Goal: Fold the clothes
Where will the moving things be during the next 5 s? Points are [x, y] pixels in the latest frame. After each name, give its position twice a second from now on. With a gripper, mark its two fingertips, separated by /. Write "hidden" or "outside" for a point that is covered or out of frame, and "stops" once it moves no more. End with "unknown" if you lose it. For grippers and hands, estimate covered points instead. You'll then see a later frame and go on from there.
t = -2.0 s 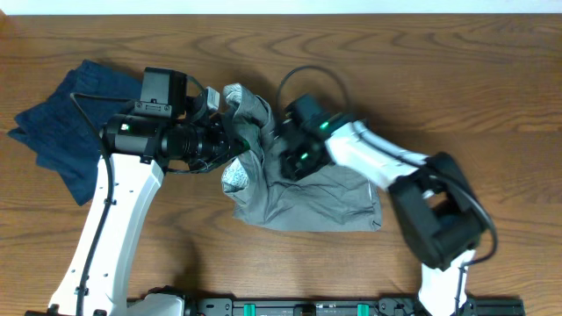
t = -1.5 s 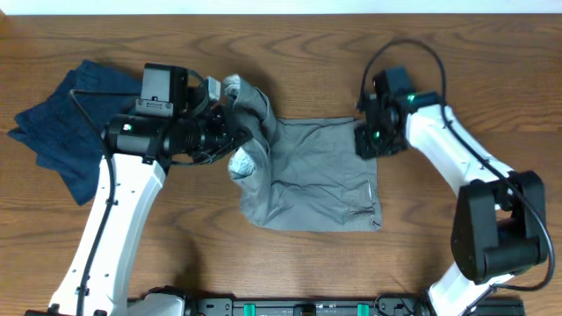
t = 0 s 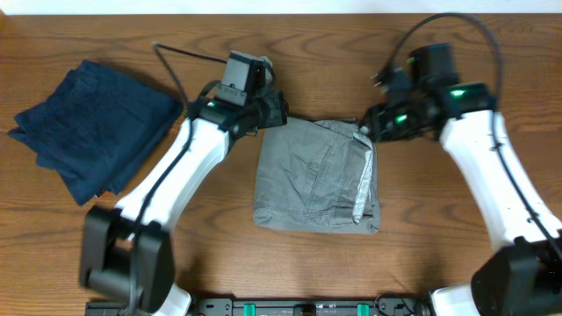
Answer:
grey shorts: [317, 176] [331, 169] [345, 163] [346, 163] [352, 165] [313, 156] [203, 130] [115, 112] [116, 120] [116, 120] [114, 124]
robot's left gripper: [272, 109]/[289, 107] [262, 151]/[279, 150] [262, 193]/[279, 189] [277, 123]/[311, 128] [301, 148]/[326, 152] [312, 146]/[312, 146] [133, 57]/[134, 56] [74, 137]/[75, 136] [60, 137]/[81, 103] [64, 115]/[82, 91] [76, 163]/[94, 134]
robot's right gripper: [356, 132]/[370, 130] [326, 214]/[338, 212] [373, 145]/[394, 146] [366, 139]/[391, 139] [366, 143]/[391, 143] [373, 151]/[397, 151] [385, 146]/[411, 148] [385, 146]/[411, 148] [385, 147]/[411, 149] [385, 148]/[411, 149] [386, 153]/[412, 155]

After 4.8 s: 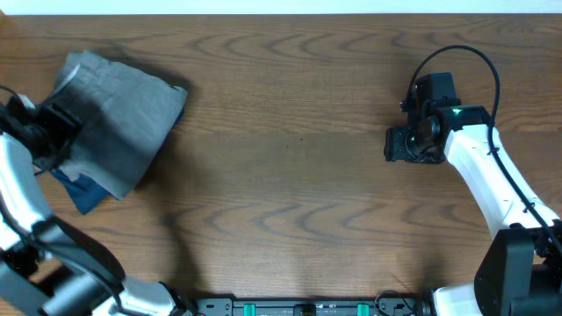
grey shorts: [116, 122] [111, 128] [107, 128] stops
robot's left gripper: [67, 146]/[83, 121] [74, 162]/[96, 127] [132, 88]/[173, 75] [167, 179]/[214, 174] [147, 194]/[199, 197] [144, 237]/[197, 241] [145, 242]/[198, 246] stops
robot's right gripper: [386, 151]/[412, 153] [381, 153]/[417, 156] [367, 140]/[405, 144] [417, 155]/[459, 170] [441, 170]/[492, 180] [434, 222]/[485, 233] [436, 213]/[488, 222] [401, 181]/[452, 170] [395, 183]/[443, 170] stops

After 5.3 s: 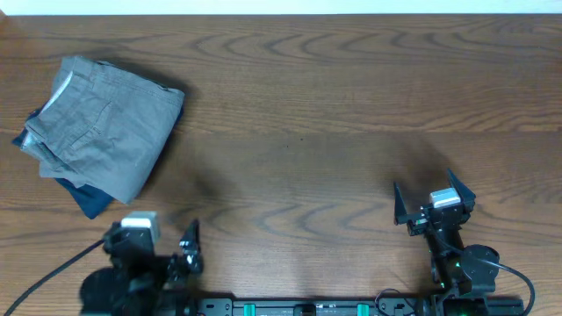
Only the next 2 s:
robot's left gripper: [148, 217]/[199, 220] [163, 183]/[208, 186] [154, 179]/[200, 178] stops

